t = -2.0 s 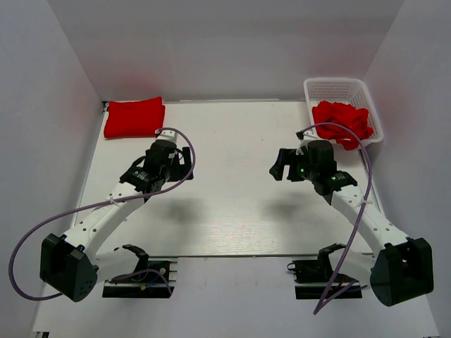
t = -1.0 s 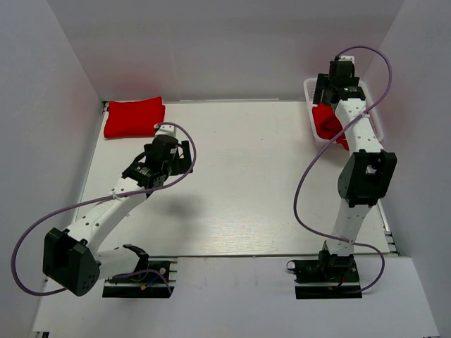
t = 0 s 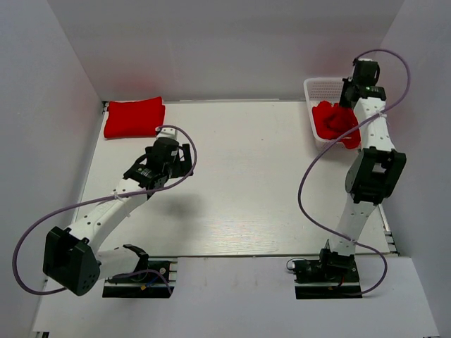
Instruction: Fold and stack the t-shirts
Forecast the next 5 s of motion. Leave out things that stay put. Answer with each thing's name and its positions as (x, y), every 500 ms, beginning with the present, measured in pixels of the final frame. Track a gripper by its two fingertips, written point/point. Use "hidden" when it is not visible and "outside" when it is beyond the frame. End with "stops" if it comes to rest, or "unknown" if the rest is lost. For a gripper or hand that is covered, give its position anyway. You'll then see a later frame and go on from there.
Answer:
red t-shirt: (347, 123) (351, 89) (354, 54) (282, 111) (242, 170) (237, 178) (237, 178) (237, 178) (237, 178) (239, 171) (244, 150)
robot's left gripper: (165, 167)/(189, 165) (169, 164)/(192, 162) (171, 165)/(194, 163) (169, 165)/(192, 163) (161, 169)/(185, 165) (159, 172)/(183, 168) (164, 167)/(187, 165) (185, 175)/(205, 175) (197, 177)/(205, 177) (197, 167)/(197, 167) (166, 127)/(166, 127)
robot's right gripper: (346, 104)/(346, 104) (379, 42)/(379, 42) outside (303, 45)/(303, 45) (246, 154)/(250, 153) (264, 139)/(282, 137) (281, 139)/(303, 140) (269, 174)/(288, 176) (267, 186)/(274, 186) (278, 176)/(278, 176) (319, 132)/(319, 132)

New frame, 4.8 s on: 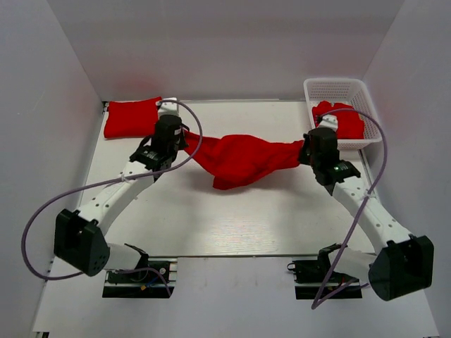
red t-shirt: (242, 158) (248, 139) (258, 132) (253, 158) (245, 165) (243, 163) stops
robot's left gripper: (179, 135)/(179, 135) (143, 108)/(143, 108) (109, 104)/(109, 104) (130, 111)/(130, 111) (162, 144)/(162, 144) (161, 139)/(165, 139) (154, 129)/(174, 126) (156, 172)/(177, 167) (170, 202)/(189, 197) (174, 197)/(189, 195) (177, 199)/(188, 198)
robot's right gripper: (302, 150)/(302, 150) (345, 114)/(345, 114) (392, 95)/(392, 95) (356, 97)/(356, 97) (298, 130)/(298, 130) (286, 114)/(288, 114) (274, 110)/(294, 109) (280, 165)/(300, 168) (276, 190)/(294, 193) (288, 192)/(308, 197) (299, 188)/(320, 195)

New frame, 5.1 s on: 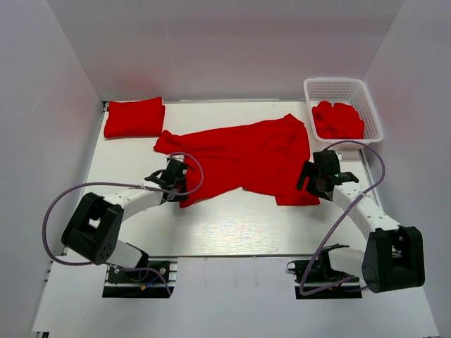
red t-shirt: (243, 161) (243, 163) (241, 165) (240, 165) (248, 159) (251, 156) (247, 147) (242, 132) (240, 122) (241, 133) (247, 101)
robot's left gripper: (181, 198)/(184, 198) (181, 204)/(181, 204) (178, 208)/(178, 208) (176, 204)/(176, 204) (187, 178)/(187, 178) (163, 132)/(163, 132) (158, 126)/(158, 126) (146, 110)/(146, 110) (114, 81)/(114, 81) (111, 65)/(111, 65) (158, 36)/(158, 36)
robot's right gripper: (300, 188)/(322, 195) (305, 188)/(326, 196) (306, 196)/(327, 204) (311, 197)/(312, 198) (314, 167)/(314, 167) (352, 114)/(352, 114) (346, 107)/(346, 107) (359, 96)/(359, 96) (398, 67)/(398, 67) (411, 45)/(411, 45) (349, 17)/(349, 17)

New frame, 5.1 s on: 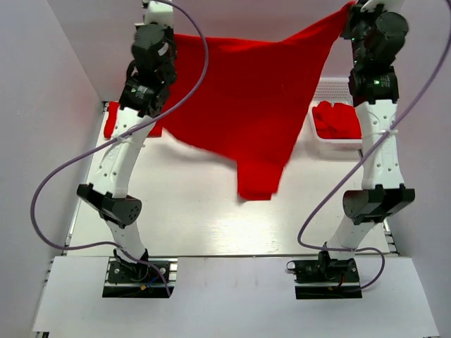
red t-shirt: (248, 97) (240, 92) (230, 150) (228, 160) (228, 159) (228, 154) (226, 147) stops
robot's left gripper: (153, 28)/(153, 28) (143, 87)/(143, 87) (167, 184)/(167, 184) (166, 213)/(166, 213) (166, 209)/(166, 209) (166, 189)/(166, 189) (160, 181)/(160, 181) (159, 173)/(159, 173) (159, 169)/(159, 169) (144, 165)/(162, 153) (154, 152)/(174, 144)
robot's right gripper: (354, 4)/(354, 4) (341, 71)/(341, 71) (308, 162)/(308, 162) (308, 202)/(308, 202) (313, 191)/(313, 191) (311, 163)/(311, 163) (308, 141)/(308, 141) (304, 130)/(304, 130) (298, 123)/(298, 123) (286, 110)/(291, 111) (278, 123)/(296, 125)

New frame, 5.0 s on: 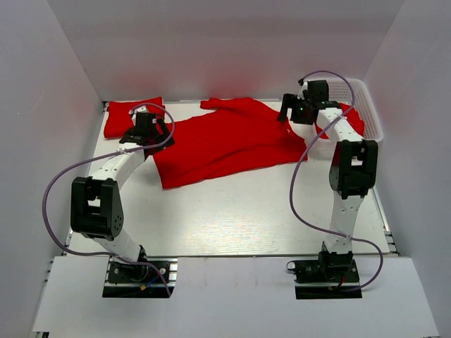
red t-shirt: (225, 144) (225, 144) (225, 144) (225, 144) (225, 144) (225, 144) (225, 144) (225, 144) (226, 144) (227, 147) (229, 162)
robot's left gripper: (149, 151)/(169, 142) (166, 169)/(186, 164) (161, 177)/(170, 174) (167, 175)/(167, 175) (166, 168)/(166, 168) (160, 164)/(160, 164) (160, 160)/(160, 160) (142, 157)/(160, 146) (169, 146)/(187, 139) (179, 167)/(197, 161) (173, 190)/(192, 184)
robot's right gripper: (278, 119)/(295, 121) (278, 145)/(295, 148) (277, 151)/(294, 155) (277, 153)/(295, 156) (278, 153)/(296, 157) (278, 153)/(296, 156) (279, 152)/(296, 156) (279, 153)/(296, 155) (275, 150)/(292, 151) (275, 155)/(292, 158) (280, 188)/(298, 195)

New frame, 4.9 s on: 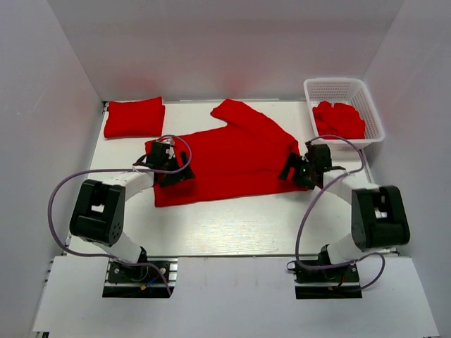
red t-shirt: (228, 159) (231, 170) (233, 178) stops
robot's left gripper: (174, 183)/(193, 177) (164, 201)/(184, 194) (157, 176)/(178, 170) (156, 178)/(177, 172) (156, 179)/(177, 173) (156, 180)/(178, 174) (156, 181)/(177, 175) (156, 181)/(177, 175) (156, 181)/(177, 175) (151, 175)/(173, 169) (141, 171)/(160, 162)
robot's right gripper: (279, 178)/(297, 184) (284, 198)/(303, 204) (281, 192)/(301, 197) (278, 187)/(297, 192) (286, 188)/(288, 188) (286, 181)/(286, 181) (277, 174)/(277, 174) (267, 168)/(267, 168) (258, 161)/(265, 162) (250, 137)/(258, 137) (239, 112)/(256, 109)

